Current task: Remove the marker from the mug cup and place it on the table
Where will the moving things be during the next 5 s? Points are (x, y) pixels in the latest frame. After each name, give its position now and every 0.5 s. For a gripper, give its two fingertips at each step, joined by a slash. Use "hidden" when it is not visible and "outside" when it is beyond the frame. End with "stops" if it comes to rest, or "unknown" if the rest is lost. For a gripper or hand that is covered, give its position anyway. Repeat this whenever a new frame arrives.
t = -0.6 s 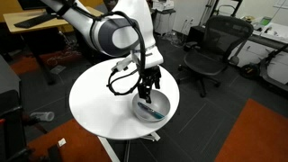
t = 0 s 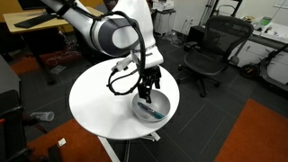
teal marker: (151, 111) (151, 111) (151, 111) (151, 111) (151, 111) (151, 111) (151, 110) (152, 107) (153, 104) (151, 93) (142, 79)
gripper: (150, 102)/(158, 89) (150, 102)/(158, 89) (149, 104)/(157, 90) (147, 107)/(156, 94) (151, 112)/(159, 99) (152, 116)/(160, 104) (154, 118)/(158, 112) (156, 115)/(157, 113) (158, 109)/(160, 107) (158, 100)/(160, 97) (148, 81)/(149, 78)

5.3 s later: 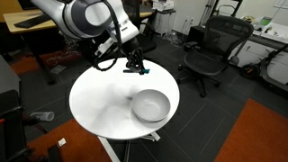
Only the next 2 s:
teal marker: (136, 71) (129, 70) (125, 73) (126, 79) (127, 83)
gripper: (142, 73)/(143, 71) (133, 69)/(134, 66) (130, 76)/(130, 73) (131, 80)/(131, 78) (133, 81)/(134, 75)

